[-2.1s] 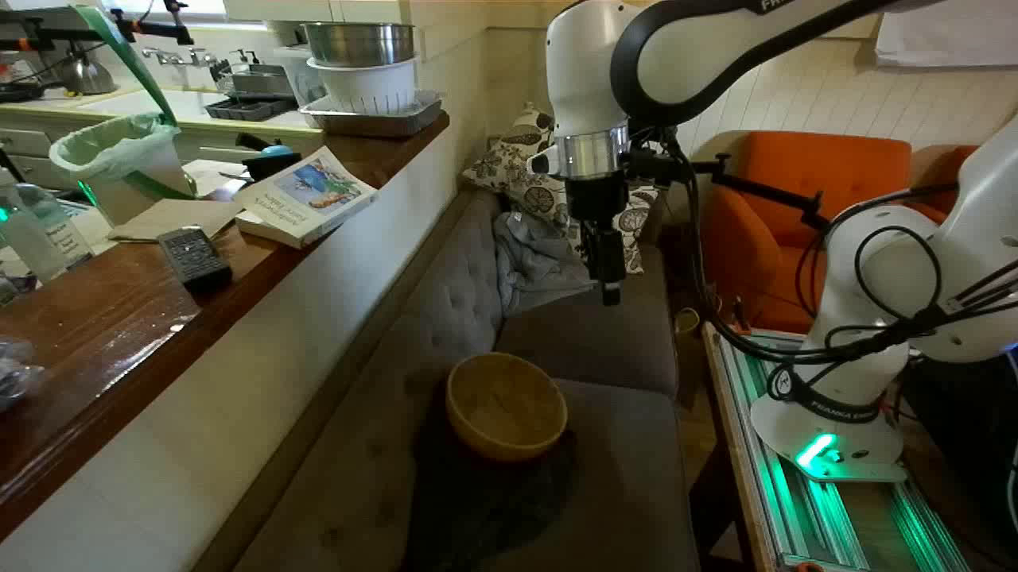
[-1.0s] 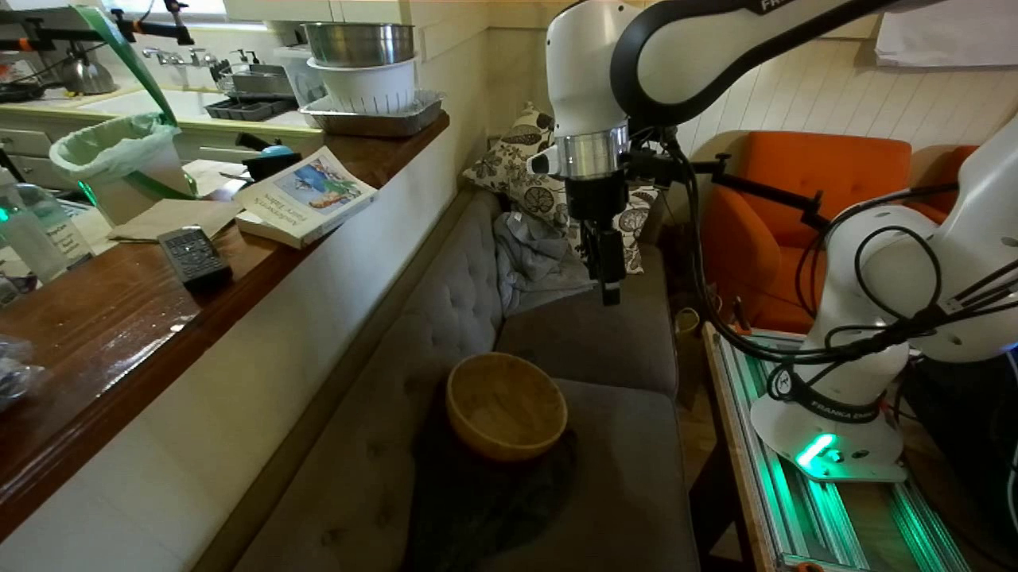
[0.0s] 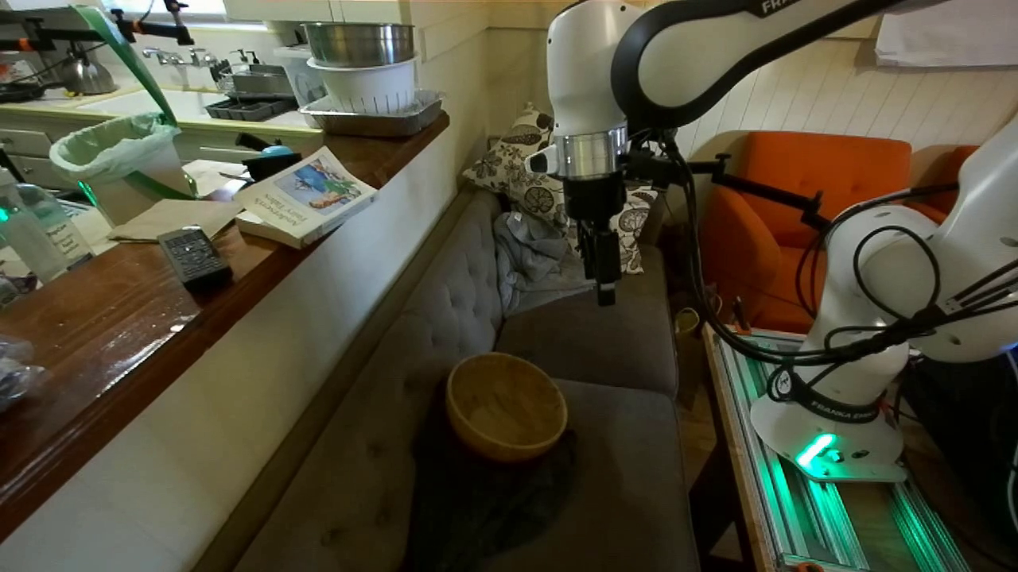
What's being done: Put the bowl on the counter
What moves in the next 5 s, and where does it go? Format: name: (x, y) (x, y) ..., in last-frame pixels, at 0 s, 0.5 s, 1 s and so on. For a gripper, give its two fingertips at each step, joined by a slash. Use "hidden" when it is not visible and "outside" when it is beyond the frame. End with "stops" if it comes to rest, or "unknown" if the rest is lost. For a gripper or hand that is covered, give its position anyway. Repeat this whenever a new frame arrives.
gripper: (593, 277)/(605, 302) (563, 327)/(561, 356) (546, 353)/(533, 388) (517, 367)/(494, 397) (505, 381)/(484, 412) (507, 381)/(489, 414) (508, 409)/(497, 447) (497, 414)/(486, 453) (491, 414)/(479, 451) (491, 414)/(479, 450) (486, 427)/(481, 443)

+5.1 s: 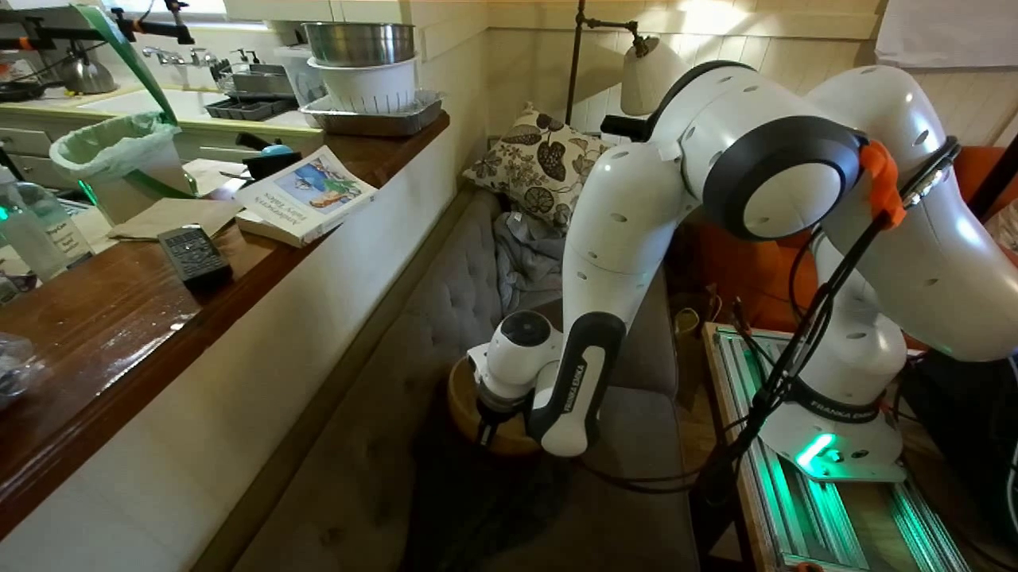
wooden bowl: (507, 402) (508, 372) (512, 345) (518, 335) (503, 315) (485, 295) (453, 256) (417, 196) (362, 148) (296, 104) (260, 77)
gripper: (485, 429)/(481, 443) (490, 432)/(488, 438) (508, 388)/(508, 395) (536, 393)/(537, 400) (532, 366)/(535, 373) (526, 355)/(528, 362) (477, 312)/(479, 320) (450, 255)/(452, 264) (406, 217)/(410, 227) (389, 207)/(394, 217) (382, 201)/(386, 211)

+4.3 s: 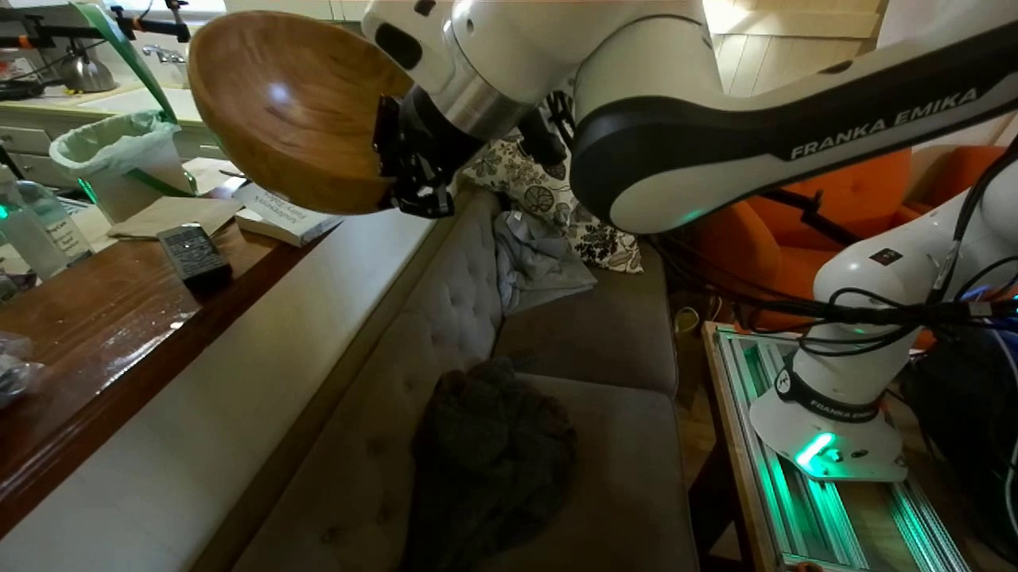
wooden bowl: (309, 113) (272, 86) (236, 59) (170, 45) (131, 66) (118, 106) (107, 150) (97, 194) (84, 228) (69, 254) (57, 276)
gripper: (378, 192)/(383, 203) (393, 223)/(397, 233) (348, 140)/(353, 151) (285, 106)/(295, 118) (280, 119)/(290, 131) (232, 157)/(244, 167) (197, 184)/(208, 194) (198, 247)/(208, 256) (141, 238)/(151, 249) (104, 304)/(116, 314) (83, 307)/(97, 317)

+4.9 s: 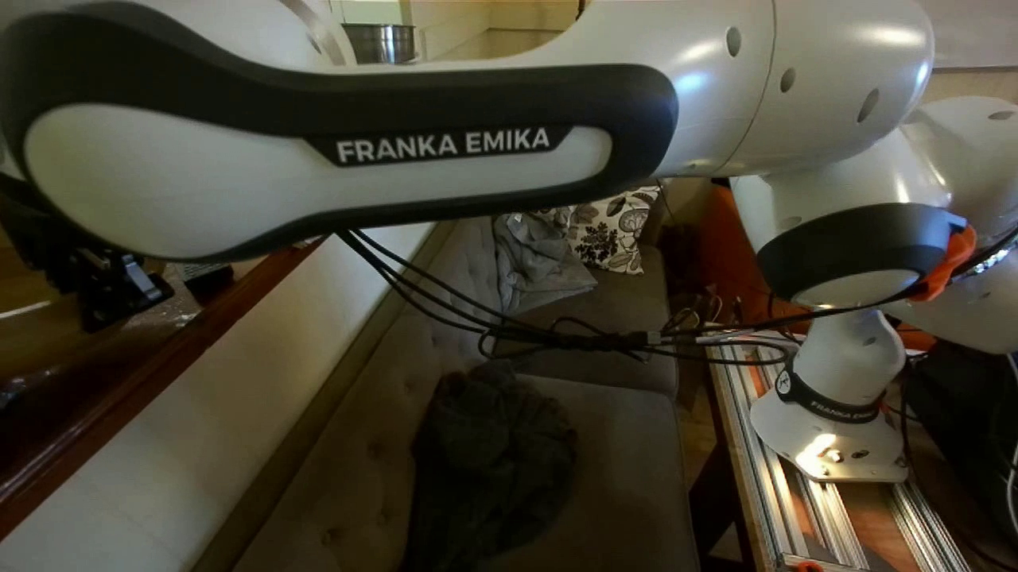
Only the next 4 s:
wooden bowl: (56, 276) (63, 272) (70, 267) (76, 263) (80, 260) stops
gripper: (85, 309)/(98, 319) (108, 295)/(121, 304) (149, 291)/(161, 299) (169, 284)/(180, 291) (161, 240)/(193, 262) (128, 193)/(200, 244) (149, 83)/(228, 144) (256, 6)/(314, 67) (302, 19)/(349, 75)

